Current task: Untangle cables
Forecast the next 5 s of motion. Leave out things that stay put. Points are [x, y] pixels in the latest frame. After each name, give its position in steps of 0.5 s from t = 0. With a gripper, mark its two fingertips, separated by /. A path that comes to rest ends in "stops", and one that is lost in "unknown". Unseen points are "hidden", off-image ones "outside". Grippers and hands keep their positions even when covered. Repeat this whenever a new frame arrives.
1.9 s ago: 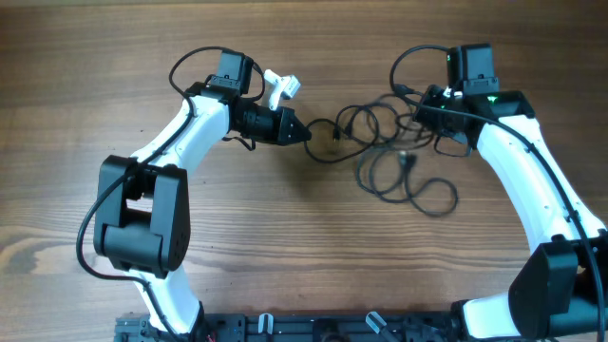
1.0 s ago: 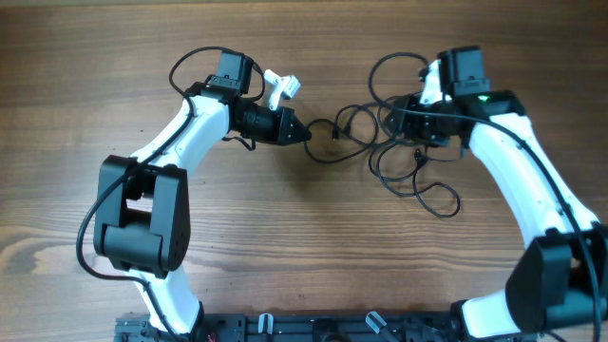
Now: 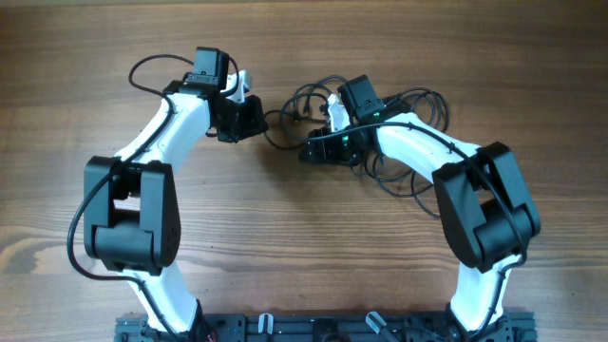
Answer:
thin black cable: [302, 119] [296, 123] [281, 133] [266, 143] [259, 146] [262, 158] [297, 152] [297, 151] [292, 155] [291, 161] [294, 167]
robot's left gripper: [266, 128]/[266, 128] [288, 133]/[288, 133] [292, 131]/[293, 130] [273, 131]/[290, 118] [290, 131]/[300, 113] [273, 131]/[288, 108] [273, 128]/[279, 110] [268, 145]/[275, 107] [276, 162]/[283, 119] [288, 166]/[296, 128] [294, 171]/[304, 139]
robot's right gripper: [301, 158]/[322, 159] [278, 149]/[302, 143] [282, 148]/[282, 148] [250, 134]/[250, 134] [256, 128]/[257, 128] [283, 121]/[283, 121] [291, 132]/[292, 132] [284, 131]/[285, 131] [281, 133]/[281, 133] stops

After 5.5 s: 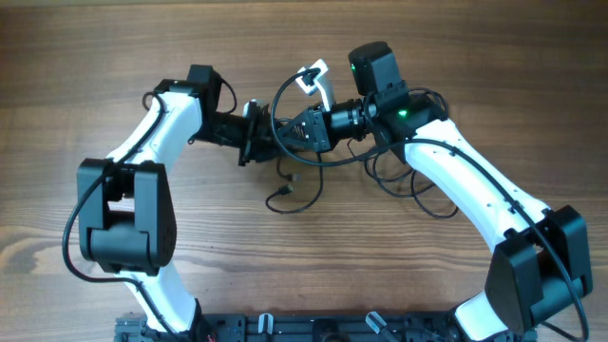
thin black cable: [296, 174] [293, 177] [289, 181] [292, 175] [282, 168] [288, 147] [346, 135] [456, 150] [565, 166] [565, 157] [565, 147]
robot's left gripper: [296, 151]/[300, 136] [286, 177]/[296, 135] [287, 170]/[293, 144] [293, 151]/[294, 146] [265, 127]/[266, 125] [227, 136]/[231, 126] [200, 156]/[222, 120] stops
robot's right gripper: [278, 137]/[278, 137] [278, 137]/[278, 137] [274, 141]/[275, 141] [275, 139]/[275, 139] [270, 149]/[270, 149] [284, 133]/[284, 133] [374, 37]/[374, 36] [543, 77]/[544, 78] [594, 124]/[599, 130] [572, 117]/[604, 154] [546, 97]/[563, 115]

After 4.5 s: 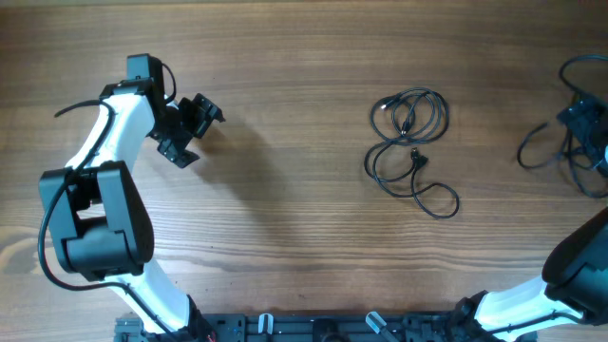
thin black cable: [565, 157] [565, 147] [566, 141] stops
long black cable: [411, 160] [411, 160] [411, 160] [411, 160] [411, 160] [411, 160] [411, 160] [411, 160] [411, 160] [411, 161] [398, 159]
black cable with silver USB plug: [409, 116] [409, 116] [409, 116] [409, 116] [409, 116] [409, 116] [409, 116] [409, 116] [407, 116] [404, 117] [390, 118]
robot's left gripper: [200, 156]/[224, 121] [199, 154]/[224, 120] [198, 152]/[223, 118] [197, 152]/[222, 118] [197, 153]/[222, 119] [197, 153]/[222, 119] [197, 153]/[222, 119] [197, 153]/[222, 119] [197, 153]/[222, 119] [197, 152]/[222, 119] [210, 139]/[232, 116]
robot's right gripper: [572, 117]/[604, 154] [546, 97]/[563, 115] [475, 92]/[488, 98] [445, 117]/[458, 123] [427, 132]/[439, 136] [428, 128]/[440, 132] [430, 127]/[440, 131] [430, 127]/[439, 131] [430, 126]/[439, 130] [431, 128]/[432, 129] [406, 130]/[406, 130]

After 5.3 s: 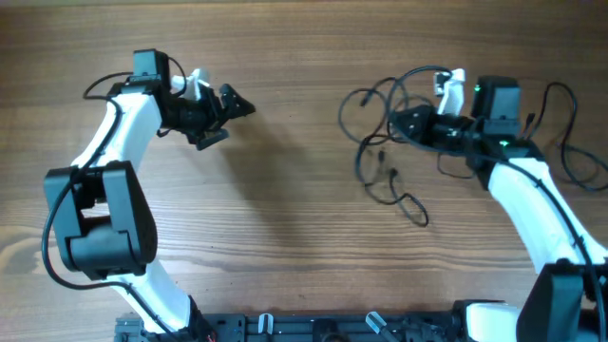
long black cable: [386, 157] [365, 157] [345, 158] [344, 155] [339, 150] [335, 148] [327, 148] [326, 152] [325, 156] [315, 155] [295, 147]
black cable with silver USB plug: [376, 119] [370, 137] [363, 156] [363, 157] [359, 154] [353, 152] [351, 155] [353, 163] [354, 172] [347, 173] [324, 151]
robot's left gripper: [231, 133]/[255, 110] [275, 134]/[302, 119] [281, 135]/[307, 120] [283, 179]/[303, 143] [299, 168]/[305, 147] [304, 167]/[313, 139] [294, 157]/[299, 130] [306, 148]/[311, 120] [323, 146]/[325, 140] [296, 152]/[296, 152] [266, 128]/[266, 128]
robot's right gripper: [391, 118]/[391, 118] [338, 126]/[339, 126] [356, 110]/[356, 110] [357, 104]/[357, 104] [349, 98]/[349, 98] [341, 96]/[341, 96] [334, 103]/[334, 103] [333, 104]/[333, 104] [333, 105]/[333, 105] [331, 99]/[331, 99] [350, 101]/[351, 101]

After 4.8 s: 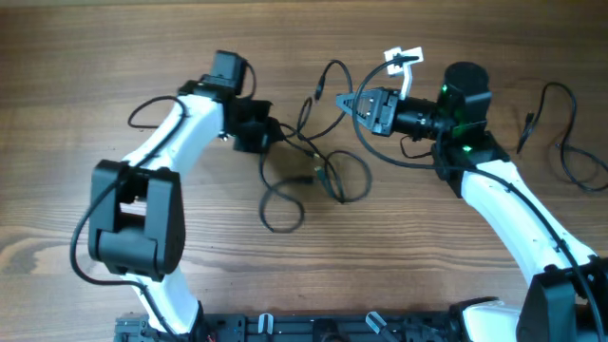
long black cable: [299, 152] [288, 141] [273, 156] [261, 163] [262, 126] [271, 76] [367, 83] [386, 108] [382, 92] [397, 78] [424, 87]
black cable with silver USB plug: [334, 166] [309, 128] [283, 132] [263, 136] stops
robot's left gripper: [281, 137]/[281, 137] [243, 122]/[243, 122] [189, 131]/[189, 130] [176, 153]/[176, 153] [182, 124]/[182, 124] [220, 44]/[220, 44] [377, 67]/[379, 67] [365, 100]/[403, 99] [286, 74]/[321, 59] [245, 109]/[281, 85] [241, 110]/[278, 86]
robot's right gripper: [340, 101]/[340, 101] [354, 122]/[354, 122] [372, 150]/[372, 150] [393, 140]/[393, 140] [370, 90]/[371, 90] [370, 77]/[371, 77] [423, 97]/[424, 97] [438, 105]/[440, 106] [453, 97]/[453, 97] outside outside

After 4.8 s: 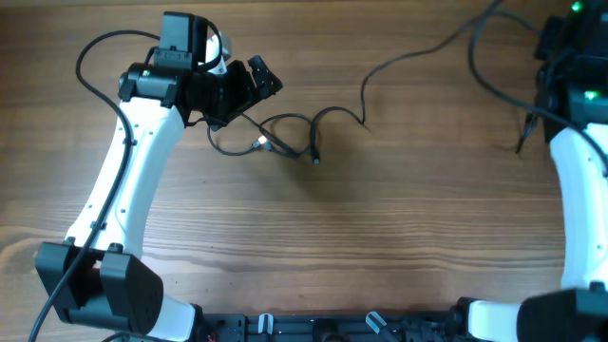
long black cable: [423, 81] [426, 97] [427, 106] [427, 106] [427, 106] [427, 106] [427, 105] [442, 81] [504, 102] [509, 112] [513, 112]
robot's left gripper: [242, 109]/[279, 85] [241, 111]/[278, 87] [241, 112]/[278, 88] [240, 113]/[277, 89] [240, 113]/[277, 89] [240, 113]/[277, 89] [240, 114]/[277, 90] [240, 114]/[277, 90] [240, 114]/[277, 90] [236, 116]/[273, 93] [234, 116]/[236, 115]
robot's right gripper: [597, 22]/[598, 23] [554, 70]/[603, 86] [459, 73]/[494, 89] [376, 91]/[412, 98] [367, 117]/[379, 119] [370, 111]/[376, 112] [377, 105]/[377, 105] [428, 58]/[429, 58] [477, 86]/[482, 86] [409, 106]/[449, 115] [350, 126]/[350, 126]

